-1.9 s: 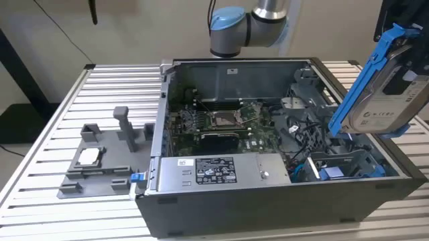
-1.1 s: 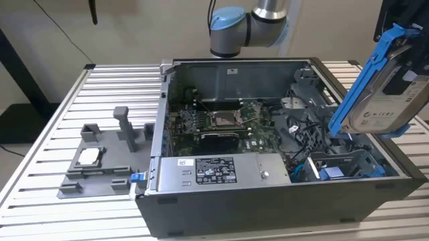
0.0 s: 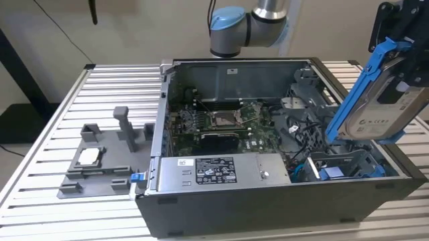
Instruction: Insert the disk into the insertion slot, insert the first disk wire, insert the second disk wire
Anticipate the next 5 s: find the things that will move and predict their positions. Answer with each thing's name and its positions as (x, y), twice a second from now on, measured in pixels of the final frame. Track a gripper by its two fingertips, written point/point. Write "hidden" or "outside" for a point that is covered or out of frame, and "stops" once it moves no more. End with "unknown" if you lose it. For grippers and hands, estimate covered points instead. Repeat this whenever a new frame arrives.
hard disk in blue caddy: (383, 94) (380, 99) (376, 104) (372, 109) (369, 113) (366, 117) (363, 121) (360, 124) (358, 128) (355, 132) (352, 136)
gripper: (373, 90)/(384, 100) (370, 96)/(380, 106) (366, 100)/(376, 110) (363, 104)/(372, 115) (360, 109)/(369, 119) (359, 109)/(368, 120) (357, 113)/(366, 124) (354, 118)/(363, 128) (352, 122)/(360, 132) (350, 126)/(358, 136) (347, 130)/(355, 140)

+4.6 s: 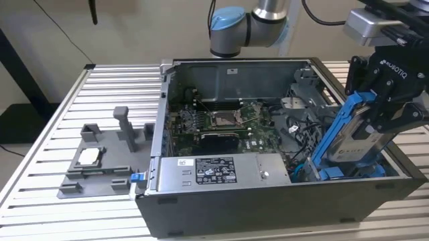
hard disk in blue caddy: (355, 133) (352, 137) (349, 142) (347, 147) (347, 146) (347, 143) (348, 142) (349, 141) (348, 142) (346, 146) (336, 165)
gripper: (349, 126)/(357, 137) (346, 131)/(354, 141) (344, 134)/(351, 145) (342, 136)/(351, 148) (342, 128)/(354, 146) (341, 125)/(349, 138) (343, 123)/(351, 135) stops

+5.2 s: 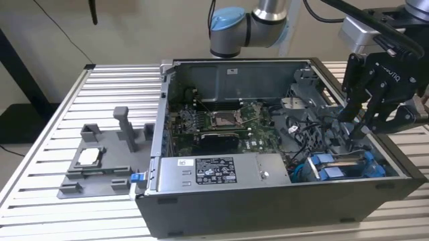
gripper: (344, 120)/(354, 136) (349, 118)/(359, 134) (352, 116)/(363, 131) (353, 115)/(365, 130) (353, 114)/(366, 129) (353, 116)/(365, 131) (353, 119)/(366, 133) (356, 123)/(362, 130) (357, 125)/(361, 129) (356, 123)/(363, 131) (354, 120)/(364, 131)

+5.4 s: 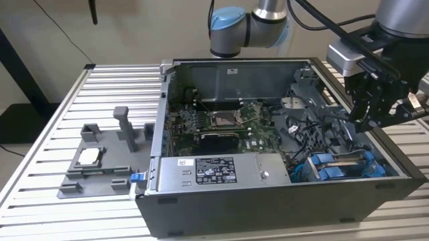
gripper: (355, 119)/(364, 129) (357, 122)/(362, 127) (357, 124)/(361, 128) (354, 126)/(357, 130) (351, 127)/(355, 131) (351, 128)/(355, 132) (355, 130)/(358, 135) (358, 134)/(361, 138) (355, 132)/(359, 137) (355, 133)/(359, 137) (359, 138)/(363, 142)

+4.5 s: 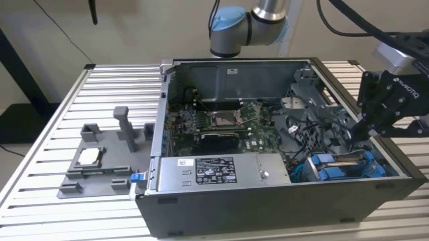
gripper: (355, 133)/(359, 137) (359, 138)/(363, 142) (357, 141)/(360, 145) (356, 142)/(360, 147) (356, 144)/(359, 148) (355, 146)/(358, 150) (355, 147)/(358, 152) (354, 148)/(357, 153) (354, 149)/(357, 153) stops

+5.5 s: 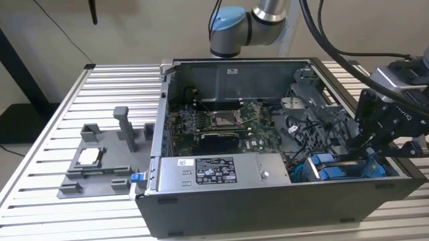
gripper: (353, 145)/(359, 153) (356, 140)/(362, 148) (358, 135)/(364, 143) (354, 130)/(360, 138) (350, 125)/(355, 133) (345, 122)/(350, 129) (341, 119)/(346, 127) (337, 119)/(342, 126) (334, 118)/(339, 125) stops

